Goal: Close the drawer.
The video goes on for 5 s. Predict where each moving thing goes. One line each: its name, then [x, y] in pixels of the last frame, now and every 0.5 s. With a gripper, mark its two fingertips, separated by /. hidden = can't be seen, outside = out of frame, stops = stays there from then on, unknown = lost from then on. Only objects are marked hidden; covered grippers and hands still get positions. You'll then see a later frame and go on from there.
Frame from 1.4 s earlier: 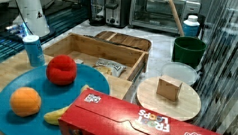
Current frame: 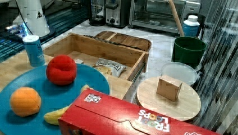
wooden drawer with black handle: [97, 61] [97, 61] [97, 61] [97, 61] [95, 63] [92, 65] [87, 70] [79, 78] [71, 86] [68, 89] [68, 89]
black robot gripper: outside outside outside [119, 34]/[120, 33] [115, 38]/[116, 37] [109, 44]/[110, 43] [102, 50]/[104, 49] [95, 57]/[97, 56] [88, 64]/[90, 63] [85, 67]/[88, 66] [87, 68]/[89, 67]

